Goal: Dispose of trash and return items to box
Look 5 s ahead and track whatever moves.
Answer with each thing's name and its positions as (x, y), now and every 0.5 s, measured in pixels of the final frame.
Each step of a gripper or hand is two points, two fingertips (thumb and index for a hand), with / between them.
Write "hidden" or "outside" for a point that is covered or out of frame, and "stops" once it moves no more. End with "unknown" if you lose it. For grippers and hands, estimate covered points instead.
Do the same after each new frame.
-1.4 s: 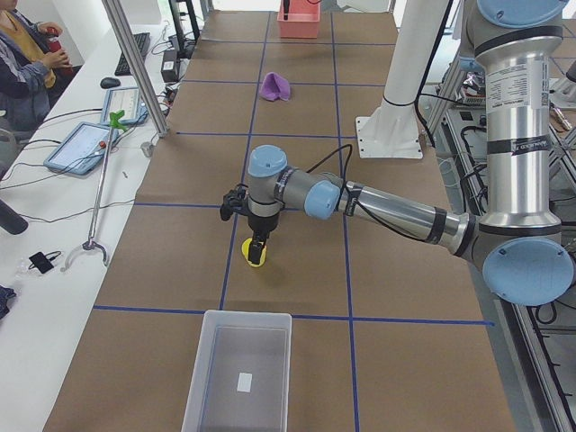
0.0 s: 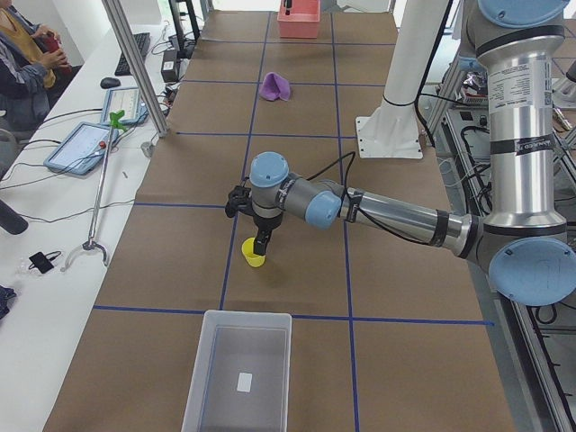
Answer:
yellow cup: (254, 252) (254, 252) (254, 252) (254, 252) (254, 240) (255, 228) (246, 217) (237, 241) (228, 285) (229, 319) (244, 341)
purple cloth: (275, 87) (275, 87) (275, 87) (275, 87) (275, 87) (275, 87) (275, 87) (275, 87) (275, 87) (276, 75) (280, 45)
hand on the left: (57, 50)/(65, 50) (58, 48)/(67, 47) (60, 45)/(68, 44) (61, 42)/(70, 41) (69, 55)/(78, 56) (77, 69)/(85, 73) stops
robot's left gripper: (262, 253)/(272, 228) (248, 260)/(256, 235) (240, 243)/(246, 220) (247, 247)/(254, 226) (252, 248)/(257, 230) (256, 224)/(256, 224) (247, 204)/(247, 203) (234, 240)/(234, 239) (229, 279)/(230, 278) (240, 317)/(241, 317) (262, 358)/(263, 357)
robot's right gripper: (286, 15)/(285, 8) (286, 16)/(284, 9) (286, 17)/(284, 9) (286, 17)/(285, 10) (286, 18)/(285, 10) (284, 24)/(283, 17) (279, 44)/(279, 37) (278, 66)/(278, 59) (272, 80)/(273, 72) (272, 82)/(273, 78) (267, 53)/(267, 53)

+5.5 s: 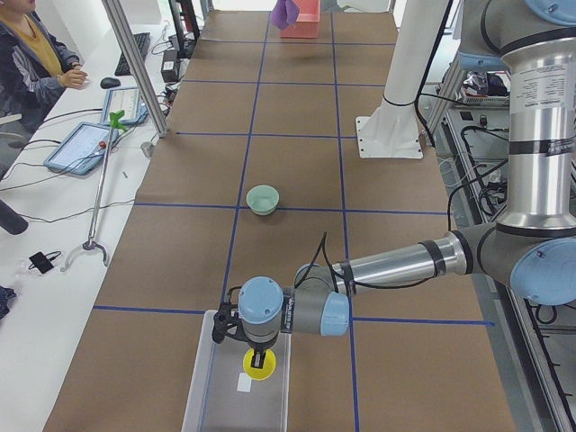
yellow cup: (259, 364) (257, 352) (254, 341) (250, 332) stops
purple cloth: (284, 13) (292, 7) (300, 1) (305, 3) (304, 12) (303, 18) stops
hand on the left: (79, 69)/(87, 75) (80, 70)/(88, 74) (80, 70)/(89, 74) (82, 71)/(90, 75) (82, 71)/(90, 75) (82, 71)/(90, 75) (81, 70)/(90, 74) (79, 67)/(88, 73) (75, 63)/(84, 68) (65, 51)/(73, 53) (56, 39)/(62, 39)
robot's left gripper: (262, 350)/(262, 350) (262, 339)/(262, 339) (255, 328)/(255, 327) (245, 307)/(249, 288) (242, 248)/(246, 221) (260, 225)/(259, 203) (266, 219)/(263, 199) (264, 219)/(262, 203) (265, 205)/(265, 205) (250, 206)/(250, 206) (239, 302)/(240, 301)
robot's right gripper: (282, 1)/(282, 1) outside outside outside outside outside (288, 1)/outside (287, 3)/outside (286, 3)/outside (285, 5)/outside (284, 11)/(284, 5)

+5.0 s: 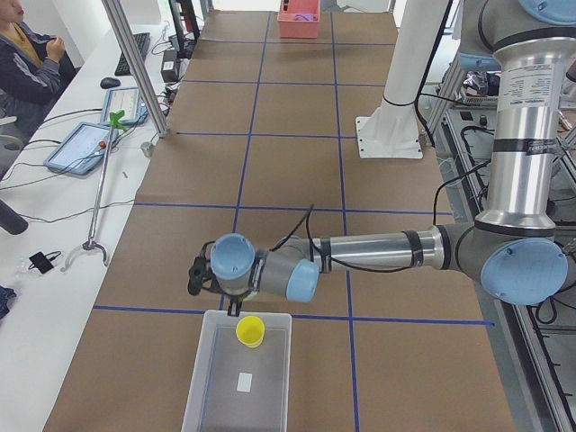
pale green bowl: hidden hidden (253, 369) (252, 383) (251, 396) (250, 406) stops
hand on the left: (56, 39)/(62, 39) (58, 45)/(64, 46) (60, 52)/(66, 53) (62, 58)/(68, 61) (64, 65)/(71, 70) (64, 70)/(71, 76) (61, 73)/(69, 79) (62, 71)/(69, 78) (62, 70)/(70, 76) (63, 68)/(71, 75) outside
hand on the right: outside outside outside outside outside (47, 50)/(57, 60) (47, 51)/(57, 61) (51, 47)/(59, 56) (56, 42)/(62, 51) (61, 38)/(64, 46) outside
robot's left gripper: (239, 299)/(240, 298) (253, 372)/(253, 371) (243, 402)/(243, 401) (247, 412)/(247, 410) (246, 420)/(244, 393) (228, 346)/(227, 309) (243, 262)/(247, 233) (251, 249)/(255, 222) (260, 262)/(262, 234) (260, 265)/(264, 237) (257, 268)/(265, 241)

